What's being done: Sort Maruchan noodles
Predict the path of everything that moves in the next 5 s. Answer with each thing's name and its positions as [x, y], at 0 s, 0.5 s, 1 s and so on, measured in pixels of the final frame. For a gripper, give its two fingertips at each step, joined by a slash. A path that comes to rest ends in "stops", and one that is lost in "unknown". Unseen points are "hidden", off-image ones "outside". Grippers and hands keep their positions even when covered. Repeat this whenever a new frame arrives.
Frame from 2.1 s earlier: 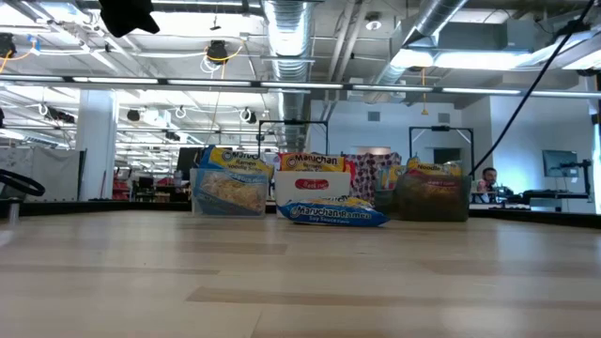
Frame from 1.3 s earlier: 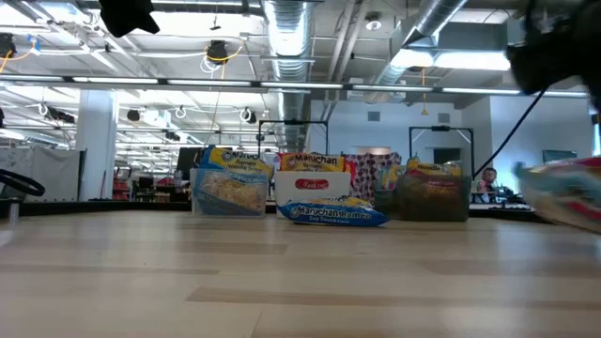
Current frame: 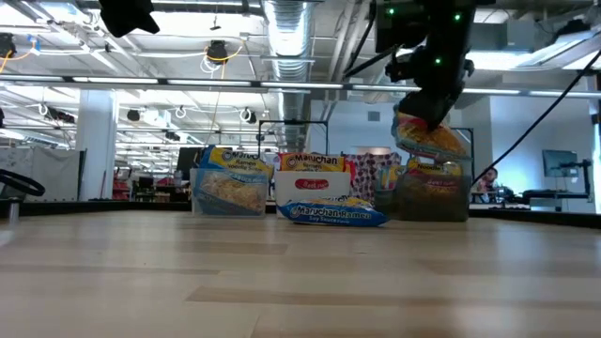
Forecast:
pink and yellow noodle packet: [432, 137] [432, 141] [431, 149] [433, 156] [431, 159] [430, 160] [430, 160] [430, 160] [431, 165] [433, 171] [435, 173]
robot's right gripper: [431, 128]/[431, 128] [431, 132]/[431, 131] [428, 135]/[428, 135] [432, 146]/[432, 146] [428, 152]/[430, 150] [431, 156]/[438, 148] [426, 133]/[435, 126] [419, 146]/[430, 145] [431, 167]/[442, 163] [435, 173]/[448, 169] [432, 165]/[444, 161]

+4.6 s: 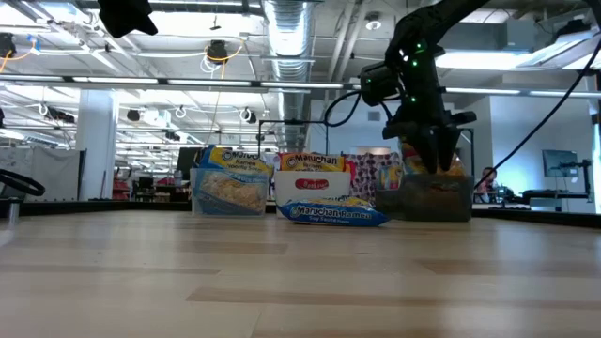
robot's left gripper: [157, 31]/[151, 15] [156, 31]/[151, 15] [156, 31]/[151, 15] [154, 34]/[148, 18] [153, 34]/[147, 18] [153, 34]/[147, 19] [153, 34]/[147, 19] [153, 35]/[147, 19] [144, 40]/[138, 24] [130, 56]/[121, 37] [127, 53]/[113, 30]
robot's right gripper: [434, 174]/[447, 170] [425, 160]/[437, 157] [409, 162]/[423, 160] [412, 172]/[425, 171] [404, 147]/[412, 146] [420, 146]/[428, 144] [422, 159]/[430, 157] [421, 141]/[430, 140] [415, 119]/[423, 120] [427, 95]/[435, 99] [446, 93]/[454, 100]

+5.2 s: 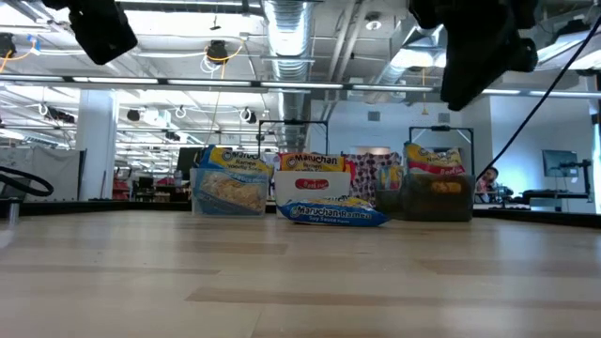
blue Maruchan ramen packet: [333, 212] [333, 212] [333, 212] [333, 212] [333, 212] [333, 212] [331, 212] [317, 211] [303, 195] [288, 176] [253, 112]
robot's left gripper: [132, 43]/[117, 19] [153, 6]/outside [153, 7]/outside [163, 12]/outside [165, 14]/outside [166, 15]/outside [165, 18]/outside [165, 19]/outside [159, 29]/[150, 5] [170, 40]/[168, 16] [181, 58]/[184, 34]
robot's right gripper: [441, 99]/[449, 109] [366, 94]/[375, 104] [330, 94]/[345, 108] [329, 108]/[346, 118] [331, 116]/[347, 127] [329, 124]/[344, 132] [327, 188]/[344, 191] [323, 222]/[341, 222] [323, 223]/[323, 223] [292, 174]/[292, 174] [253, 92]/[254, 92]

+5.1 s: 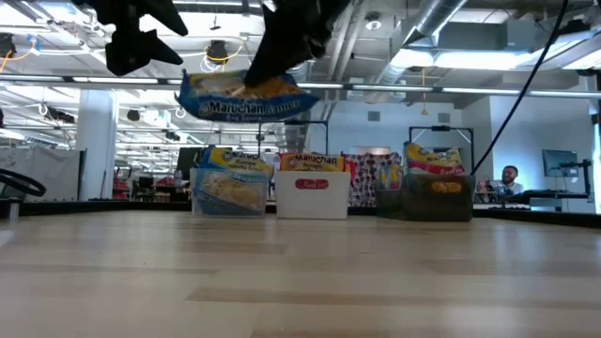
blue Maruchan ramen packet: [245, 97] [239, 85] [235, 83] [231, 78] [229, 76] [225, 78] [215, 91] [218, 91] [226, 97] [226, 127] [226, 147]
robot's left gripper: [183, 61]/[186, 36] [191, 70]/[194, 47] [211, 65]/[210, 35] [212, 88]/[209, 56] [216, 80]/[212, 53] [214, 68]/[212, 60] [206, 84]/[204, 77] [209, 84]/[208, 83] [216, 84]/[214, 86] [218, 117]/[216, 119] [219, 135]/[216, 136]
robot's right gripper: [250, 83]/[250, 83] [243, 71]/[243, 71] [241, 68]/[242, 68] [237, 64]/[237, 64] [236, 62]/[236, 62] [235, 62]/[237, 62] [249, 68]/[253, 62] [273, 29]/[279, 23] [280, 34]/[287, 30] [285, 38]/[292, 35] [287, 40]/[295, 37]

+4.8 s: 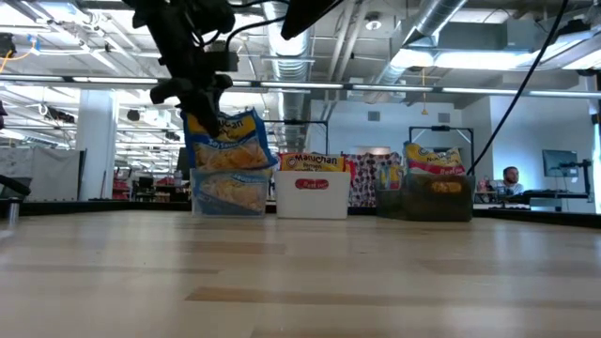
blue Maruchan ramen packet: [227, 144] [224, 153] [220, 156] stops
robot's left gripper: [219, 132]/[217, 133] [212, 142]/[210, 143] [210, 143]/[207, 145] [213, 141]/[207, 145] [223, 129]/[220, 133] [221, 154]/[218, 158] [219, 142]/[217, 146] [218, 137]/[216, 141] [216, 136]/[216, 141] [215, 131]/[213, 134] [234, 99]/[234, 100]
robot's right gripper: [285, 38]/[293, 35] [287, 40]/[296, 37] [286, 43]/[296, 41] [285, 46]/[294, 44] [285, 46]/[294, 44] [286, 47]/[295, 46] [287, 48]/[295, 46] [290, 50]/[298, 48] [289, 49]/[298, 48] [290, 49]/[298, 48] [296, 53]/[303, 51]

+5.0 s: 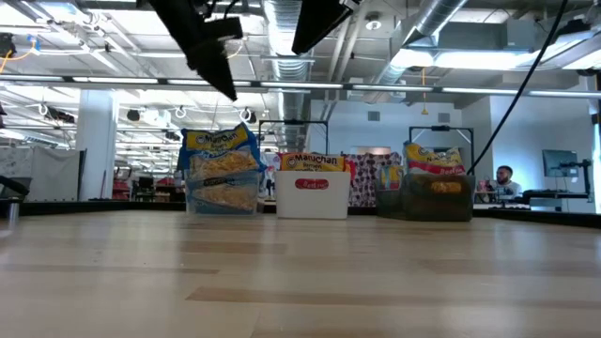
robot's left gripper: [234, 99]/[234, 100] [257, 97]/[258, 96] [255, 137]/[255, 140] [249, 155]/[249, 160] [247, 157]/[247, 162] [244, 170]/[243, 175] [246, 159]/[244, 163] [225, 138]/[224, 138] [188, 71]/[186, 62] [125, 40]/[116, 19] [17, 36]/outside
robot's right gripper: [296, 53]/[303, 51] [315, 49]/[322, 45] [334, 51]/[339, 47] [336, 53]/[342, 49] [339, 54]/[344, 50] [341, 55]/[346, 51] [341, 55]/[346, 51] [357, 61]/[362, 56] [376, 58]/[380, 54] [384, 61]/[387, 62] [385, 58]/[387, 62]

